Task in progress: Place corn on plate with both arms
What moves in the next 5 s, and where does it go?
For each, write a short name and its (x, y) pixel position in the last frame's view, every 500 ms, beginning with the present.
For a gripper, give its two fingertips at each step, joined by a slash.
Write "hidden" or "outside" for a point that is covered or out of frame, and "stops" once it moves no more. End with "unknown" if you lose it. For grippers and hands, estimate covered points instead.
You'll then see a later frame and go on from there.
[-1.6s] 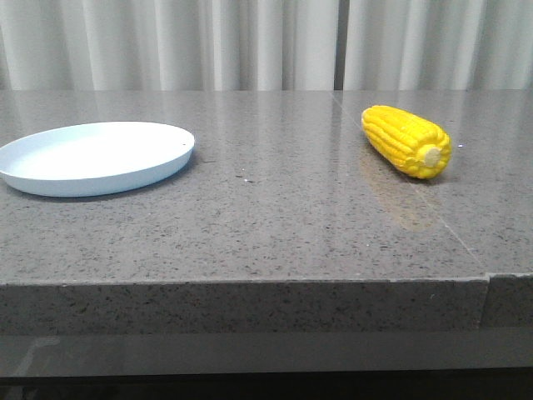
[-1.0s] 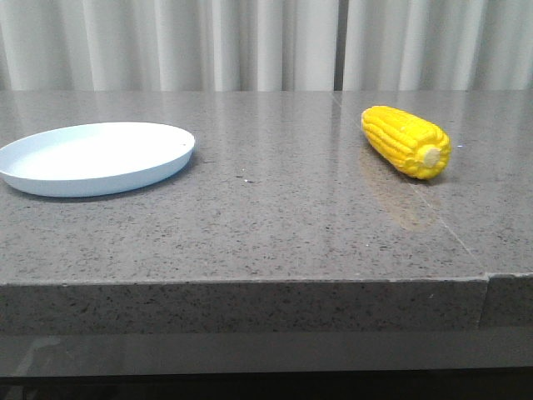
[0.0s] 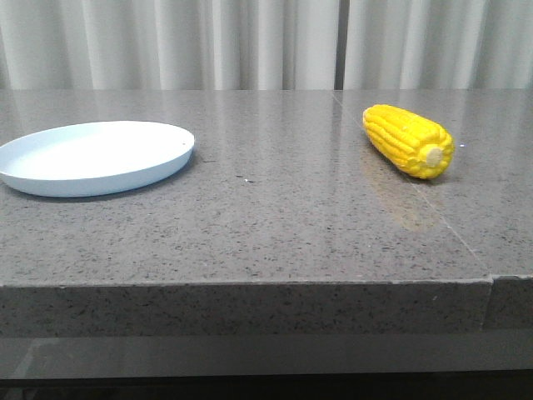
pale blue plate: (96, 158) (96, 158) (96, 158) (96, 158) (96, 158) (99, 159) (138, 151) (229, 122) (231, 138) (233, 154) (233, 160)
robot's left gripper: outside outside outside outside outside/(25, 98) (4, 148)/(44, 146) (45, 124)/(47, 124) (147, 113)/(148, 113) (88, 85)/(116, 78) outside outside

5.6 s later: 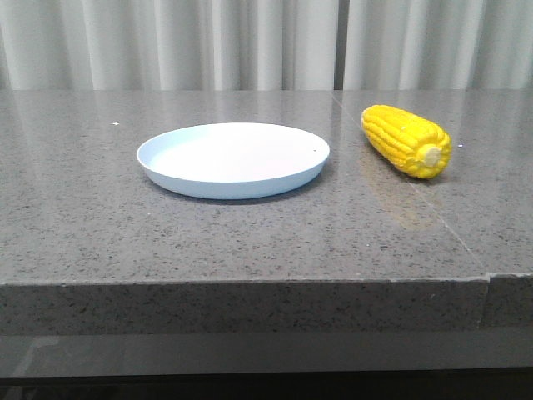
yellow corn cob: (406, 142) (406, 142) (408, 140) (356, 92) (309, 100) (266, 123) (232, 142) stops
robot's right gripper: outside (430, 52)/(500, 65) (388, 129)/(427, 134) (348, 72)/(388, 79) (230, 109)/(271, 117) (217, 116)/(284, 128) outside outside outside outside outside

